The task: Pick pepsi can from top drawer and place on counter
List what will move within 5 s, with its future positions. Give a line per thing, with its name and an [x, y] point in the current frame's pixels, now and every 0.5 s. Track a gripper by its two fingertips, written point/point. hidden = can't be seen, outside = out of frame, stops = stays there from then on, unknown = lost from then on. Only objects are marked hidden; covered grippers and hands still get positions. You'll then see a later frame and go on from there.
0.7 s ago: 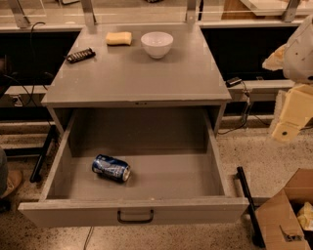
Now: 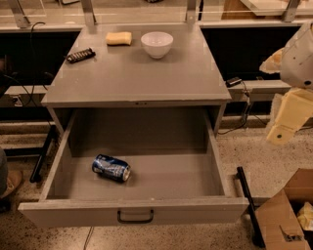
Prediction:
robot gripper with yellow fingers: [269, 145]/[260, 69] [240, 158]/[243, 87] [210, 172]/[225, 105] [199, 175]/[213, 109] [164, 177]/[181, 119] [137, 179]/[159, 127] [135, 181]/[157, 132] [130, 186]/[148, 143] [123, 188]/[140, 147] [116, 192]/[132, 151] [112, 189]/[126, 153]

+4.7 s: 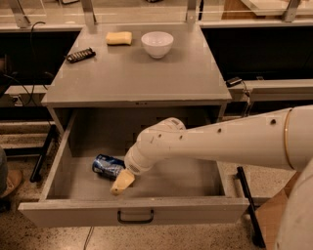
blue Pepsi can: [112, 168] [112, 167] [113, 167] [115, 161] [120, 147] [127, 132] [133, 117] [137, 101] [137, 84] [136, 66] [136, 62]
robot gripper with yellow fingers: [113, 193]/[129, 152] [111, 186]/[125, 153] [110, 180]/[121, 154] [111, 172]/[120, 150] [118, 159]/[127, 134] [124, 145]/[133, 119] [130, 131]/[138, 105] [134, 115]/[142, 89] [133, 95]/[142, 72] [133, 75]/[142, 54] [133, 71]/[142, 51]

